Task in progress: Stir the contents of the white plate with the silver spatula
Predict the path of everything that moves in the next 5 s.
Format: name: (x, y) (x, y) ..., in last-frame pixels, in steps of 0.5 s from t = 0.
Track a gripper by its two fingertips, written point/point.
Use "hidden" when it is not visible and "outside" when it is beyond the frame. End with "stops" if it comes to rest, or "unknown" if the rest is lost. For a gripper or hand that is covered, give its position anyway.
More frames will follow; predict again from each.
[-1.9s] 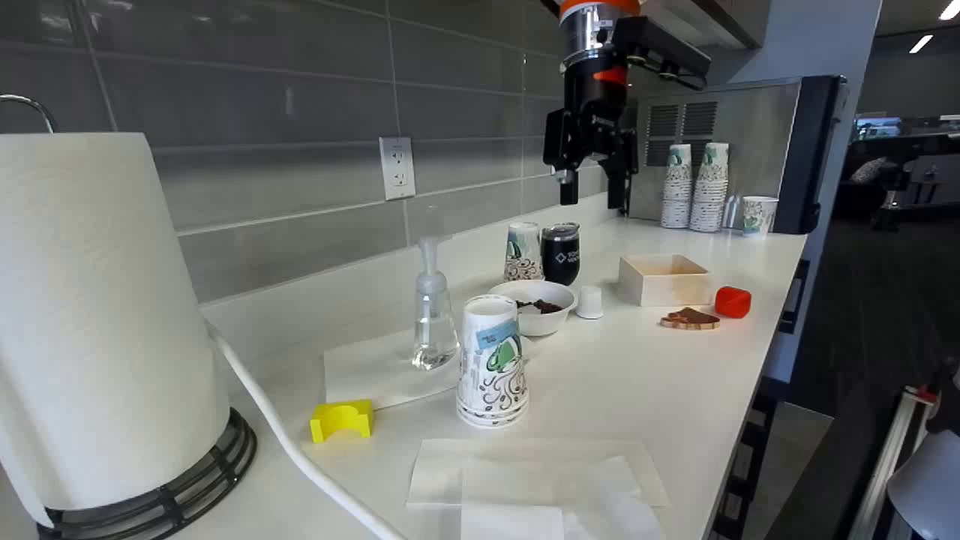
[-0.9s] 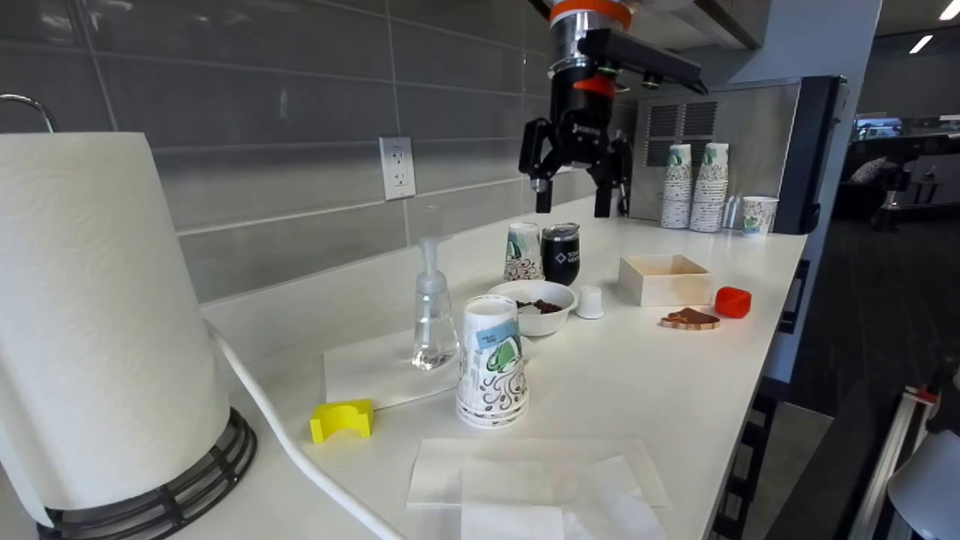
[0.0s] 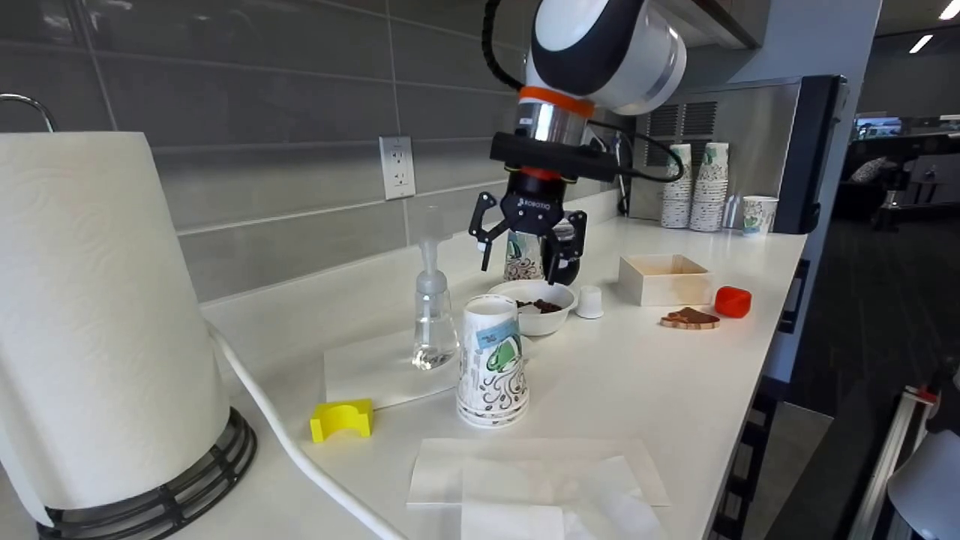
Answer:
silver spatula: (516, 310) (516, 310) (516, 310) (516, 310) (518, 309) (516, 294) (518, 278) (525, 279) (522, 285) (520, 283) (535, 279)
gripper: (548, 282)/(488, 270) (550, 311)/(491, 300) (544, 319)/(487, 309) (526, 325)/(499, 320) (516, 324)/(508, 323) (511, 318)/(502, 316) (517, 285)/(508, 282) (533, 268)/(524, 266) (525, 287)/(516, 285) (521, 282)/(512, 280) (538, 269)/(529, 268)

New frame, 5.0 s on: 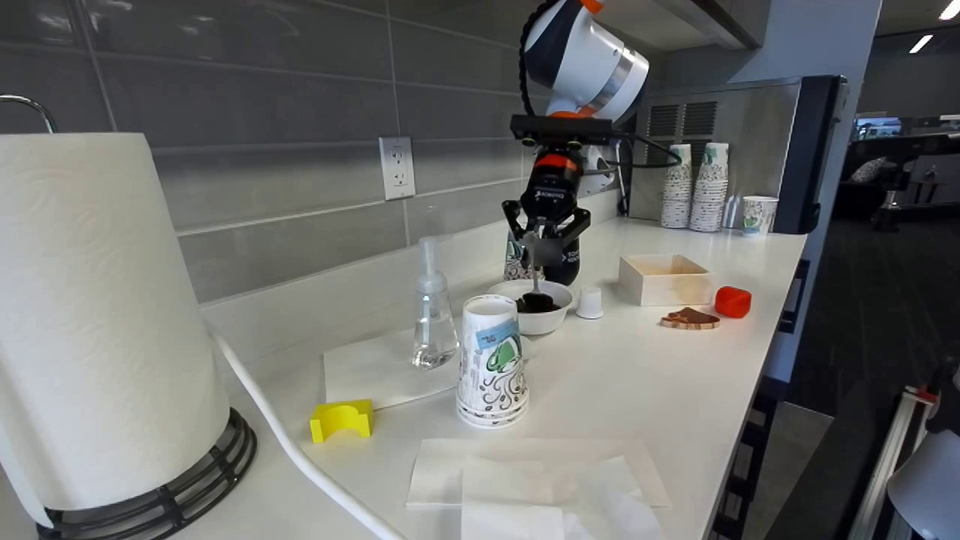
gripper: (538, 269)/(529, 268) (538, 267)/(530, 265) (519, 267)/(511, 265) (527, 270)/(518, 268) (543, 264)/(535, 262) (539, 263)/(531, 261) (531, 264)/(523, 261) (548, 258)/(538, 256) (561, 258)/(551, 256) (552, 267)/(544, 266) (536, 272)/(528, 269)

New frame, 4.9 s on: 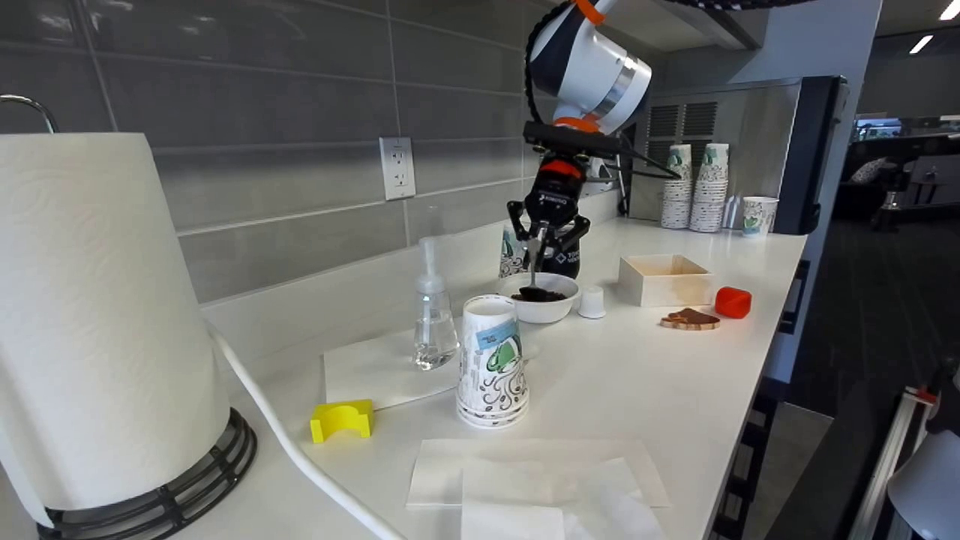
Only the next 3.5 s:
gripper: (537, 271)/(529, 268) (545, 272)/(536, 270) (547, 272)/(538, 270) (532, 276)/(524, 274) (522, 280)/(514, 278) (516, 281)/(509, 278) (520, 293)/(513, 290) (541, 300)/(508, 287)

